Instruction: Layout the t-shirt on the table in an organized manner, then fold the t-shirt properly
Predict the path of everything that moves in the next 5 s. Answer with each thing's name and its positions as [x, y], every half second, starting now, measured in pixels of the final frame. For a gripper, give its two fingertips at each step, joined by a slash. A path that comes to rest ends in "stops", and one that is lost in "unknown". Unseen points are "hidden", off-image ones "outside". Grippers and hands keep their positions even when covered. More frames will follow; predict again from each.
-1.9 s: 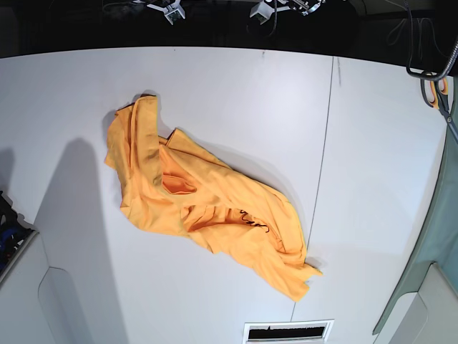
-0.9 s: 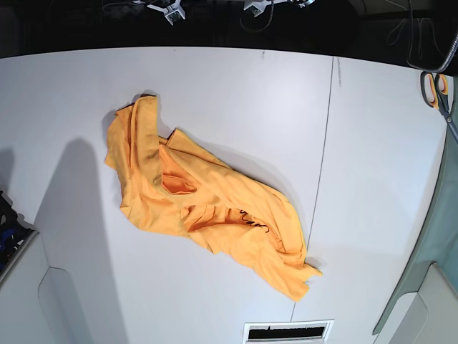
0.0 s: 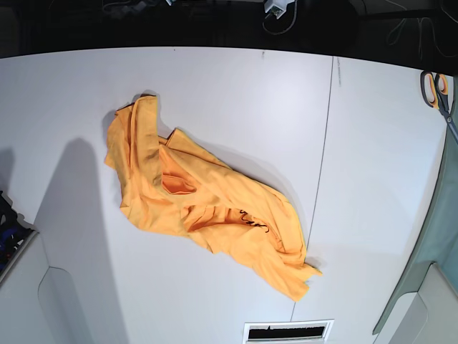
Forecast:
orange t-shirt: [206, 201] [206, 201] [206, 201] [206, 201] [206, 201] [206, 201] [206, 201] [207, 203] [211, 205] [223, 208] [216, 206]
robot's left gripper: outside [304, 8]/[296, 4] [346, 54]/[333, 48] [349, 117]/[329, 103] [308, 140]/[290, 124] [289, 153]/[271, 139] [281, 164]/[263, 153] [271, 181]/[253, 173] [252, 196]/[247, 195] [299, 225]/[299, 225] [328, 253]/[327, 253]
robot's right gripper: outside outside outside/[199, 0] [194, 100]/[187, 105] [164, 153]/[146, 156] [186, 156]/[168, 159] [186, 172]/[153, 178] [185, 179]/[154, 184] [176, 180]/[160, 183] [163, 193]/[162, 193] [125, 206]/[124, 206]

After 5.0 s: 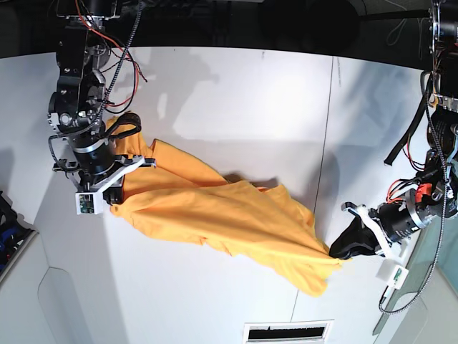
orange t-shirt: [216, 206] [205, 199] [210, 181] [216, 162] [220, 147] [220, 145] [220, 145] [220, 145] [222, 149] [225, 158] [226, 156]
robot's left gripper: [328, 253]/[327, 253] [339, 258]/[339, 258] [354, 178]/[353, 177] [344, 124]/[344, 124] [373, 153]/[362, 146] [374, 194]/[356, 184] [279, 220]/[262, 206] [271, 220]/[253, 205] [270, 220]/[269, 220] [296, 282]/[295, 282] [313, 286]/[312, 286]
robot's right gripper: [125, 206]/[124, 206] [132, 181]/[130, 181] [156, 109]/[155, 110] [165, 68]/[157, 69] [116, 127]/[101, 127] [98, 162]/[83, 156] [151, 165]/[136, 160] [182, 160]/[166, 158] [183, 144]/[167, 142] [168, 111]/[168, 111] [153, 107]/[153, 107]

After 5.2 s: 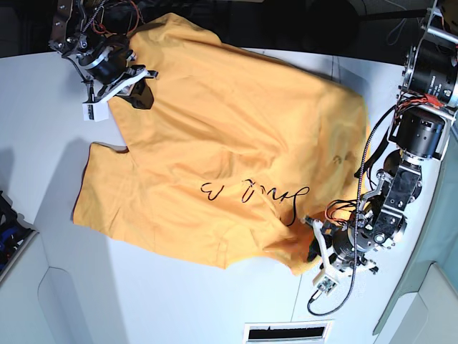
orange t-shirt: [226, 151] [223, 152] [214, 151] [206, 150] [190, 150] [173, 151] [171, 152] [172, 152] [175, 157] [171, 158] [168, 158]
robot's left gripper: [314, 272]/[302, 263] [345, 260]/[331, 252] [348, 253]/[334, 246] [353, 188]/[339, 180] [323, 158]/[310, 150] [295, 184]/[281, 176] [314, 222]/[298, 214] [294, 233]/[281, 229] [336, 236]/[335, 236] [341, 236]/[331, 233] [344, 216]/[334, 214]
robot's right gripper: [153, 108]/[153, 108] [149, 137]/[138, 137] [202, 137]/[190, 140] [163, 106]/[153, 109] [104, 130]/[94, 131] [167, 167]/[157, 167] [251, 146]/[238, 151] [243, 132]/[231, 137] [212, 115]/[211, 115] [196, 124]/[181, 131] [268, 109]/[251, 124]

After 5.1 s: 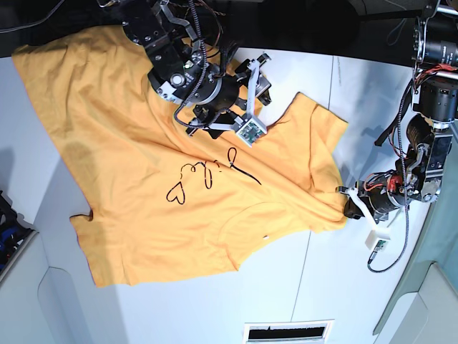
orange t-shirt: [167, 158] [167, 158] [168, 158] [179, 160] [231, 171] [253, 182] [163, 179] [112, 149] stops
robot's left gripper: [345, 217]/[340, 216] [343, 217]/[342, 217] [343, 217]/[342, 217] [353, 237]/[351, 237] [435, 277]/[434, 277] outside [163, 320]/[162, 320] [132, 232]/[115, 221] [128, 232]/[113, 218] [212, 233]/[196, 224] [211, 230]/[195, 221]
robot's right gripper: [270, 105]/[249, 124] [279, 93]/[259, 113] [243, 118]/[236, 124] [229, 145]/[229, 145] [282, 146]/[281, 147] [189, 214]/[188, 215] [54, 190]/[52, 190] [14, 146]/outside [78, 167]/[50, 161] [133, 183]/[108, 184] [112, 210]/[110, 210]

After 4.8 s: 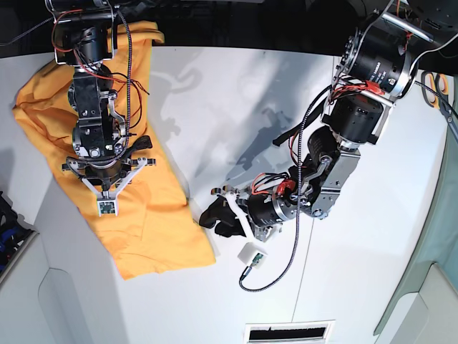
orange t-shirt: [110, 149] [110, 149] [110, 149] [110, 149] [101, 154] [98, 155] [97, 155] [102, 152] [109, 148] [121, 138] [125, 135]
robot's left gripper: [212, 231]/[196, 222] [208, 229]/[192, 219] [208, 229]/[192, 219] [215, 227]/[200, 216] [212, 237]/[196, 224] [212, 239]/[196, 225] [214, 233]/[198, 221] [220, 210]/[203, 201] [204, 199]/[186, 192] [199, 201]/[181, 194] [245, 212]/[226, 207]
robot's right gripper: [123, 188]/[116, 189] [105, 213]/[105, 213] [129, 187]/[127, 187] [102, 228]/[101, 228] [3, 202]/[3, 201] [87, 178]/[62, 170] [155, 116]/[125, 119] [144, 119]/[116, 123] [141, 114]/[139, 114] [182, 79]/[180, 80] [180, 77]/[179, 77]

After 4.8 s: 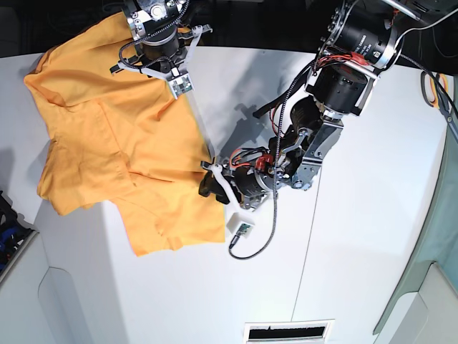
orange t-shirt: [125, 135] [125, 135] [155, 145] [159, 152] [145, 158] [132, 163] stops
robot's left gripper: [214, 201]/[196, 194] [228, 192]/[210, 188] [222, 199]/[221, 198] [290, 264]/[288, 263] [260, 294]/[259, 293] [253, 268]/[238, 261] [242, 213]/[228, 203] [265, 189]/[248, 182] [247, 180]/[230, 174] [225, 170]/[222, 168] [245, 186]/[244, 186]
robot's right gripper: [181, 76]/[179, 77] [180, 77]/[179, 78] [183, 79]/[182, 80] [203, 119]/[201, 120] [125, 168]/[122, 169] [49, 182]/[47, 182] [67, 198]/[40, 194] [82, 139]/[53, 137] [92, 93]/[64, 93] [119, 75]/[92, 75] [110, 81]/[109, 81]

